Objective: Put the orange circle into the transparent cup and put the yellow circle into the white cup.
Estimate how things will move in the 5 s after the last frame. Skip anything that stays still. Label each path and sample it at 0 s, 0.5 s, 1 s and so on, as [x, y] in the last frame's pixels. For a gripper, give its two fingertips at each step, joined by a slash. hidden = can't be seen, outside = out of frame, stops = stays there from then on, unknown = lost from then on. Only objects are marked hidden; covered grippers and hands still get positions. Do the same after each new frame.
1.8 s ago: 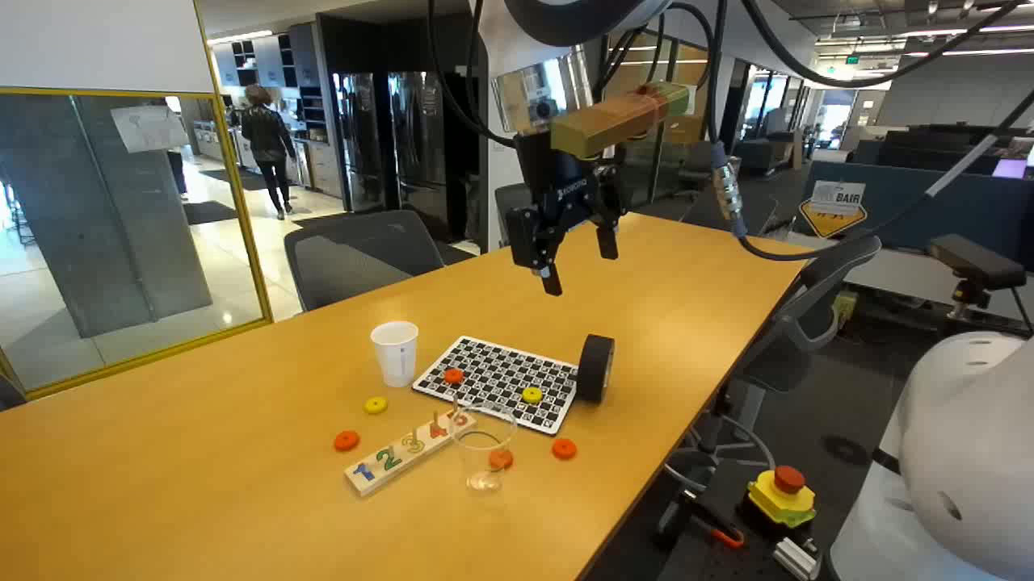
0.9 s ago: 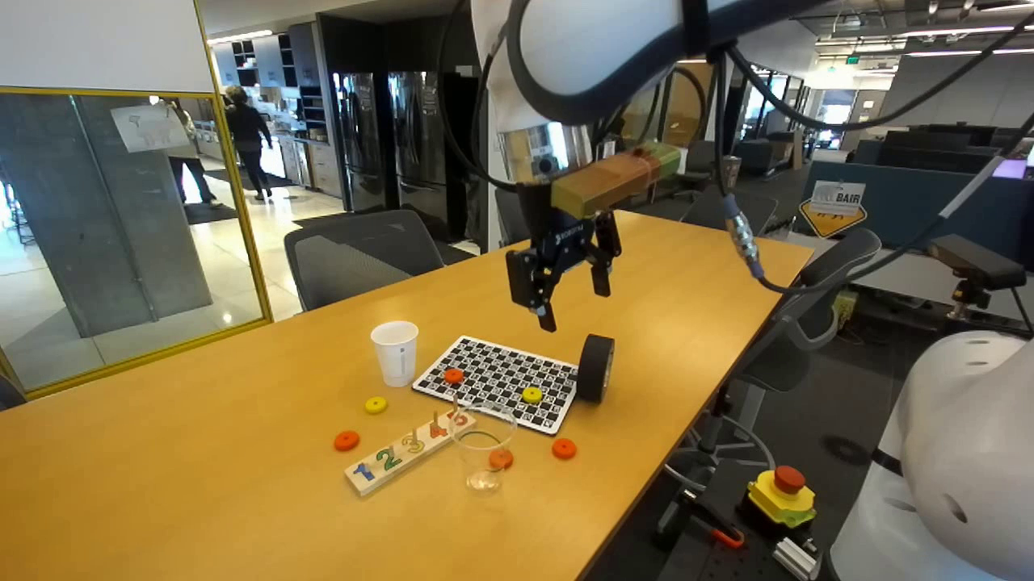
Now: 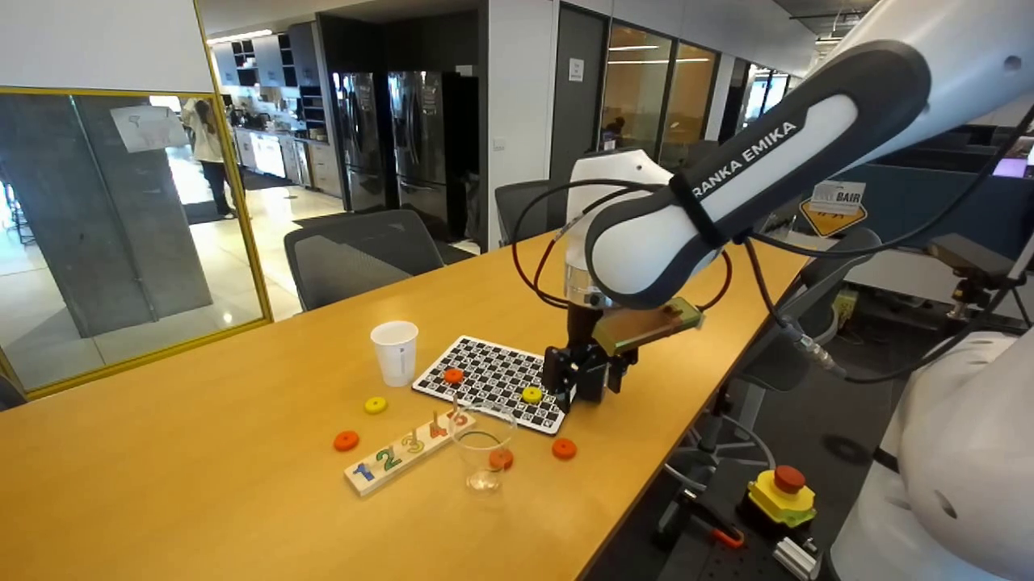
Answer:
orange ring: [564, 449] [564, 449] [564, 449] [564, 449] [564, 449] [566, 445] [562, 424] [539, 393] [508, 394] [485, 414] [481, 428]
gripper: [611, 389]/[565, 409] [597, 417]/[554, 434] [589, 438]/[548, 455] [582, 440]/[541, 456] [581, 442]/[543, 458] [572, 447]/[552, 454] [579, 423]/[558, 431] [546, 381]/[525, 389] [515, 385]/[495, 395] [488, 407]/[469, 420] [489, 423]/[471, 437]

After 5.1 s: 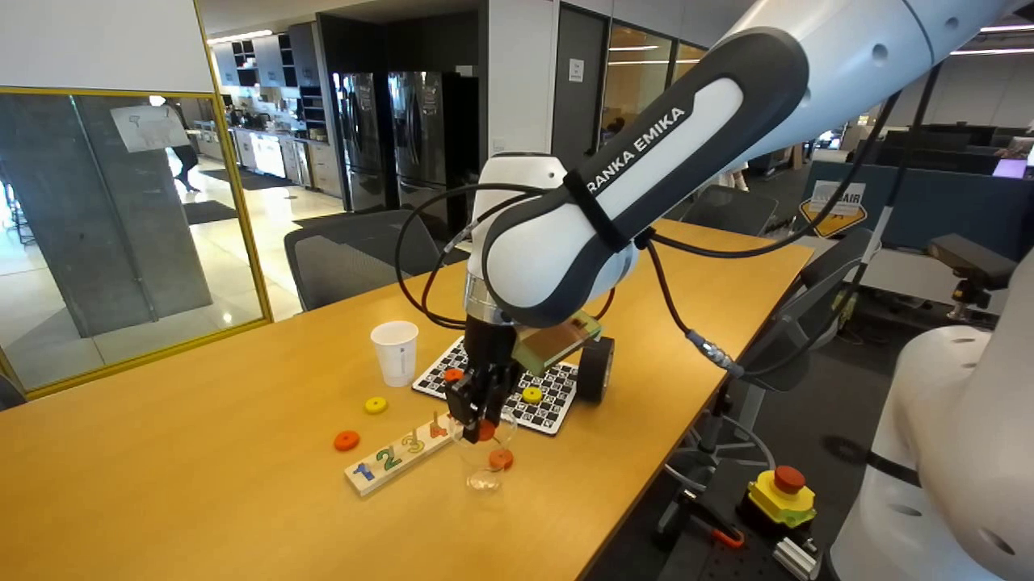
orange ring: [481, 429] [485, 469] stops
gripper: [490, 424]/[471, 438] [499, 401]/[467, 423] [511, 382]/[464, 403] [518, 393]/[461, 399] [530, 385]/[473, 375] [539, 395]/[489, 375] [538, 428]/[498, 403] [529, 448]/[491, 423] [524, 457]/[487, 431] stops

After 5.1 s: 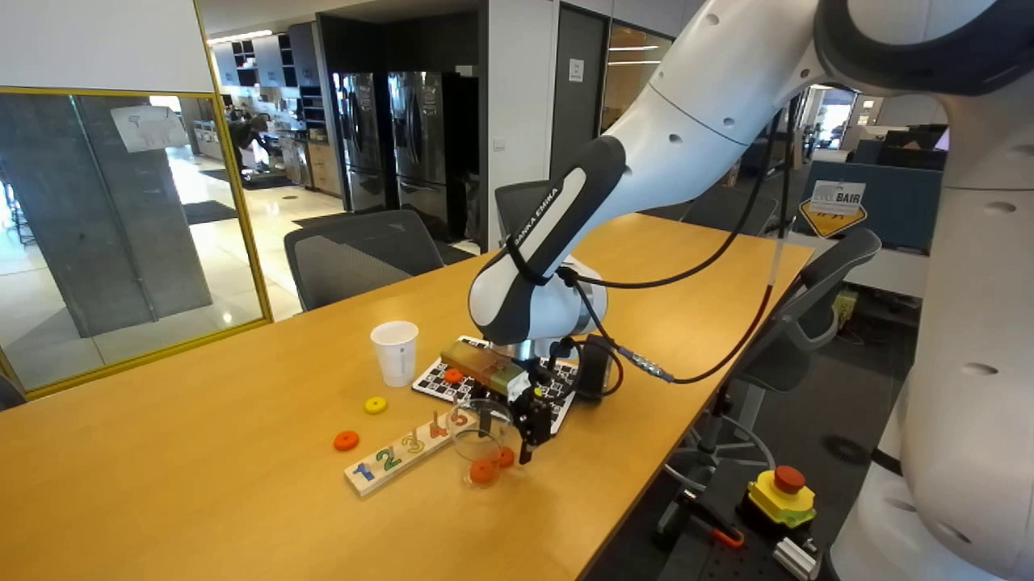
orange ring: [501, 458] [501, 458] [499, 455] [498, 451] [517, 414] [512, 379] [492, 375] [480, 397] [482, 414] [484, 415] [483, 426]
gripper: [524, 461]/[486, 437] [523, 464]/[484, 440] [516, 462]/[486, 444] [508, 458]/[490, 447] [530, 422]/[513, 411] [526, 381]/[509, 371] [506, 373]/[485, 364] [490, 398]/[464, 394] [496, 416]/[469, 416] stops

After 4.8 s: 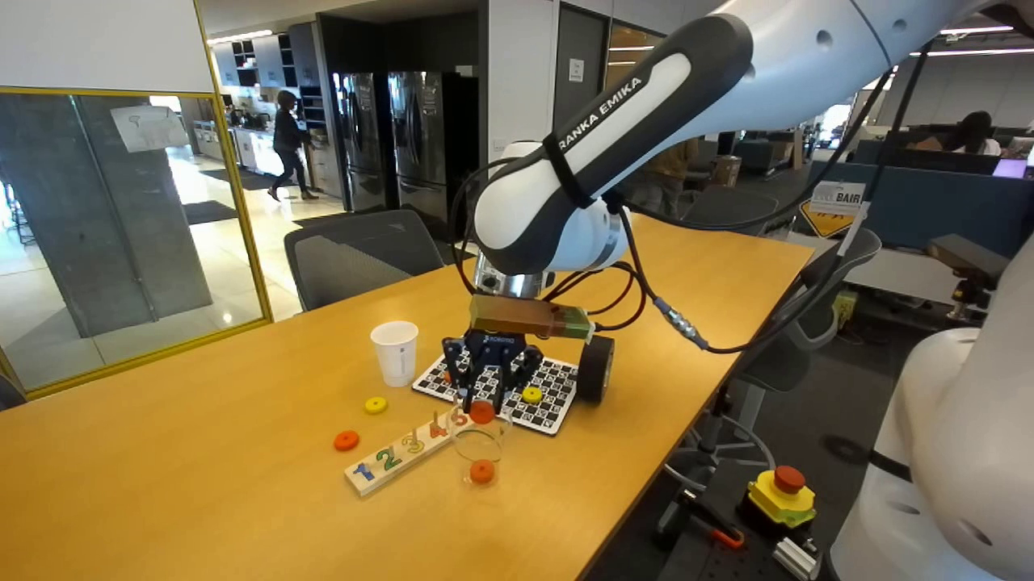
orange ring: [481, 412] [484, 449] [486, 471] stops
gripper: [494, 410]/[468, 410] [513, 403]/[460, 406] [514, 348]/[462, 359] [494, 340]/[448, 351] [483, 356]/[442, 369] [480, 361]/[440, 375] [479, 366]/[440, 379] [480, 367]/[440, 379] [478, 368]/[439, 381] [470, 374]/[449, 381] [471, 371]/[453, 376]

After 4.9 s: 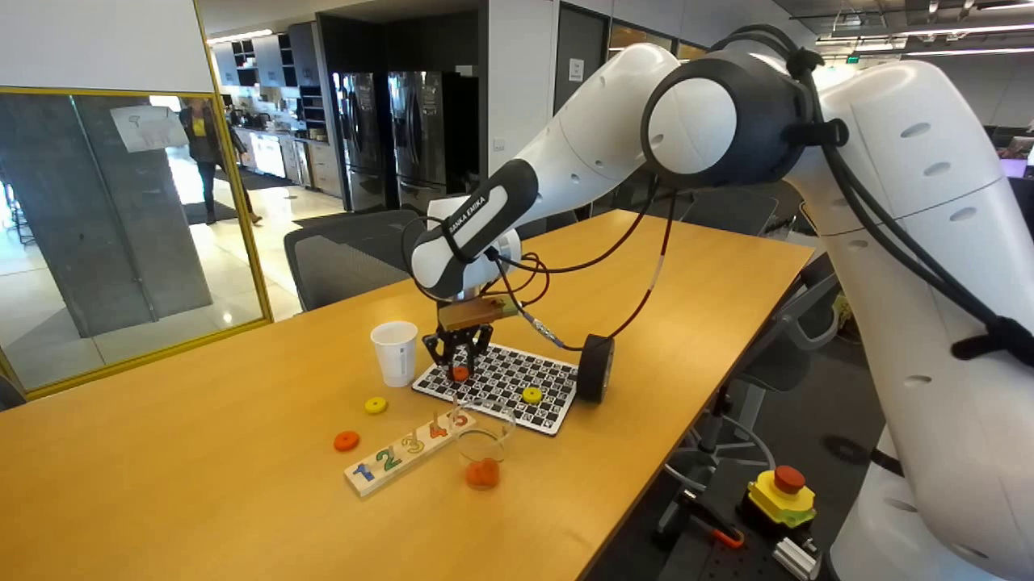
orange ring: [460, 373] [470, 379] [479, 385] [486, 394] [491, 410] [490, 431] [488, 452] [488, 460] stops
gripper: [471, 372]/[453, 378] [474, 356]/[455, 362] [493, 367]/[471, 376] [495, 393]/[474, 405] [501, 405]/[482, 418] [508, 401]/[478, 421] [515, 381]/[469, 403] [535, 369]/[486, 379] [550, 387]/[503, 391] [552, 402]/[505, 402] [551, 397]/[505, 395]

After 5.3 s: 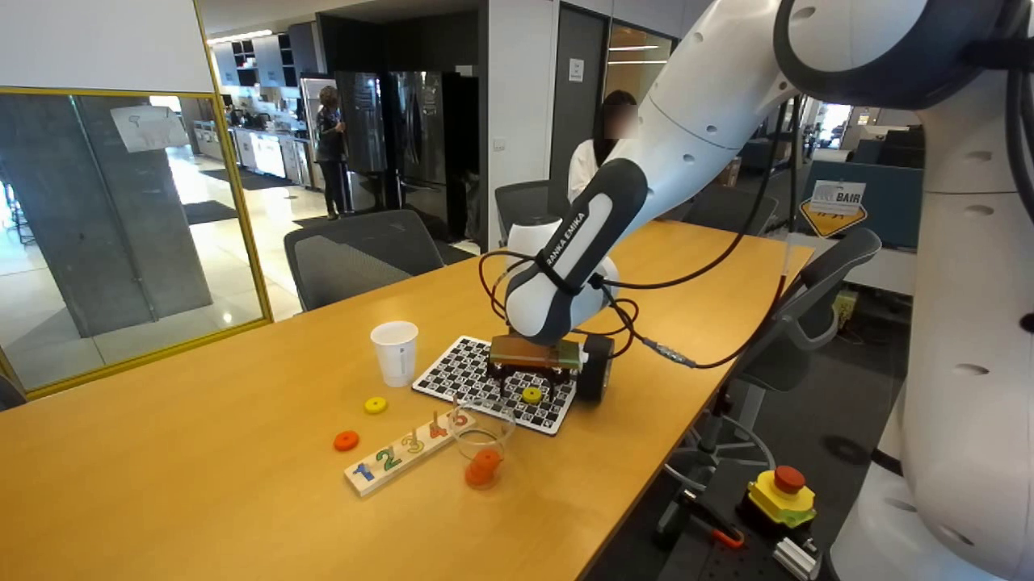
yellow ring: [532, 394] [524, 393] [512, 381] [466, 338] [420, 318] [401, 320] hidden hidden hidden hidden hidden
gripper: [549, 397]/[504, 395] [536, 401]/[514, 399] [521, 387]/[501, 384] [474, 341]/[454, 338] [430, 322]/[409, 322] [410, 324]/[389, 325] [416, 324]/[378, 327] [411, 318]/[362, 323] [408, 359]/[355, 370] [410, 390]/[357, 399] [406, 398]/[355, 402]

